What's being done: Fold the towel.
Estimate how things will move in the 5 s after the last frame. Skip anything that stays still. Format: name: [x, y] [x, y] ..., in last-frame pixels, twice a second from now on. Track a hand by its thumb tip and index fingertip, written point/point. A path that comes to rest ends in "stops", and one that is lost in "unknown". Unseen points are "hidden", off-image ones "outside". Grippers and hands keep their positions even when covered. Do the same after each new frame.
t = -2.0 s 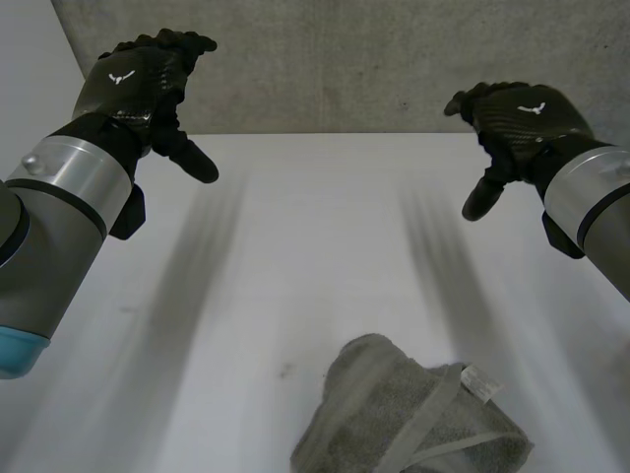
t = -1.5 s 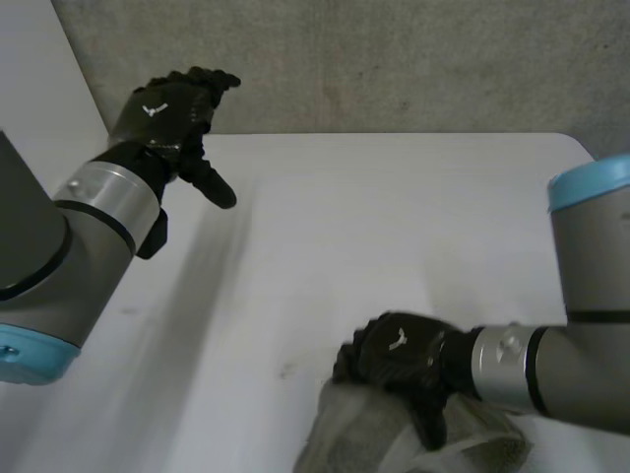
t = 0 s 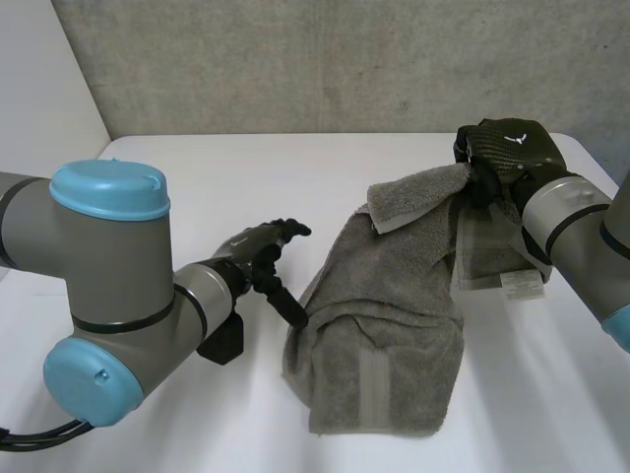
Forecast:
gray towel: [404, 307] [402, 281] [364, 281] [346, 282] [340, 284] [335, 286] [379, 286] [384, 288] [382, 288] [384, 294] [384, 294]
left robot hand: [302, 323]/[309, 232] [297, 277]/[302, 248] [272, 327]/[286, 291] [257, 339]/[274, 300] [249, 326]/[265, 288] [241, 313]/[256, 276] [242, 316]/[256, 279] [242, 317]/[256, 281] [242, 318]/[256, 282] stops
right robot hand: [476, 197]/[463, 166] [486, 160]/[471, 123] [469, 259]/[448, 221] [451, 300]/[429, 261] [433, 303]/[412, 263] [415, 305]/[395, 264] [507, 241]/[495, 209] [537, 285]/[527, 210] [516, 379]/[486, 340] [528, 397]/[499, 353] [532, 407]/[496, 355]

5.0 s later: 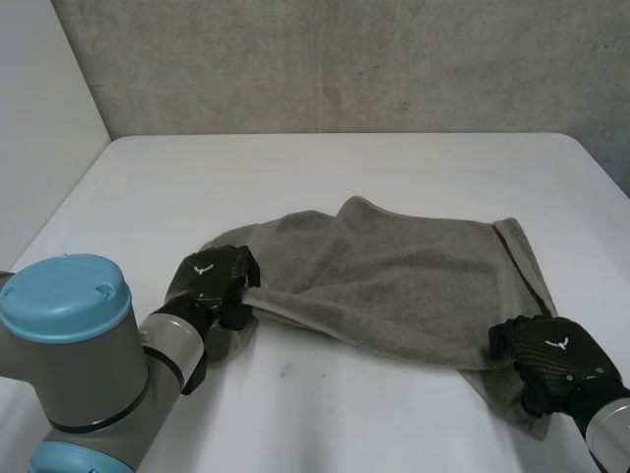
gray towel: [384, 294] [382, 290] [384, 284] [386, 278] [388, 276] [391, 274] [394, 268] [394, 264] [349, 207] [362, 294] [352, 270]
left robot hand: [244, 320]/[258, 286] [244, 322]/[259, 287] [248, 326]/[261, 293] [256, 331]/[268, 296] [275, 338]/[288, 287] [280, 332]/[290, 288] [244, 322]/[250, 290] [208, 347]/[219, 313] [71, 193]/[106, 116] [154, 201]/[182, 163] [163, 225]/[185, 192]
right robot hand: [532, 407]/[496, 355] [522, 403]/[490, 343] [556, 356]/[533, 310] [594, 309]/[580, 279] [604, 309]/[588, 278] [611, 294]/[597, 265] [628, 255]/[620, 229] [628, 233]/[628, 205] outside [597, 211]/[567, 185] [559, 241]/[536, 217]

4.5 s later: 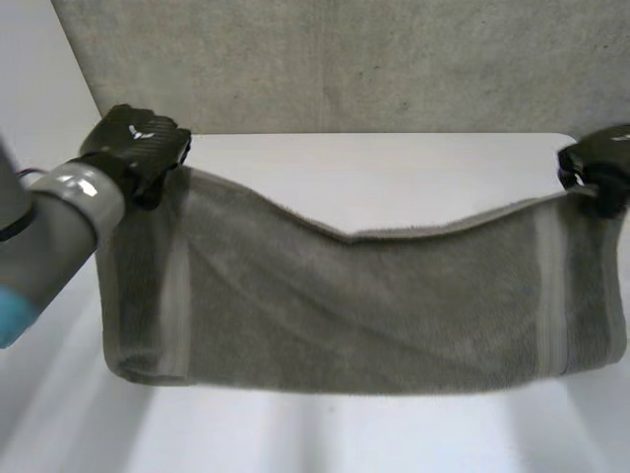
gray towel: [362, 294] [352, 270] [343, 247] [342, 249] [354, 290] [358, 286] [353, 258] [351, 261] [350, 263] [350, 262] [448, 280]
left robot hand: [154, 201]/[182, 163] [163, 225]/[185, 192] [172, 248]/[187, 222] [169, 290]/[188, 258] [149, 359]/[186, 303] [174, 301]/[205, 254] [200, 233]/[219, 198] [198, 211]/[214, 134] [200, 256]/[211, 158] [199, 272]/[208, 172] [198, 275]/[207, 174]
right robot hand: [597, 211]/[567, 185] [559, 241]/[536, 217] [521, 272]/[504, 249] [524, 310]/[501, 282] [589, 360]/[540, 317] [554, 295]/[515, 255] [506, 224]/[485, 192] [516, 200]/[496, 139] [531, 282]/[512, 236] [547, 292]/[529, 258] [614, 251]/[605, 205]

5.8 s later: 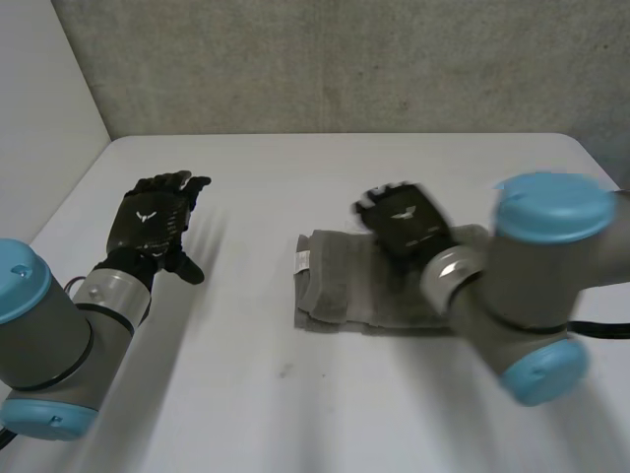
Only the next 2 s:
gray towel: [402, 282] [390, 278] [378, 279] [372, 285] [372, 285]
left robot hand: [201, 280]/[210, 180] [204, 284]/[214, 185] [214, 282]/[226, 182] [276, 278]/[290, 179] [351, 279]/[362, 184]
right robot hand: [396, 276]/[358, 209] [396, 295]/[366, 232] [378, 296]/[344, 234] [413, 296]/[378, 216] [439, 296]/[416, 217]

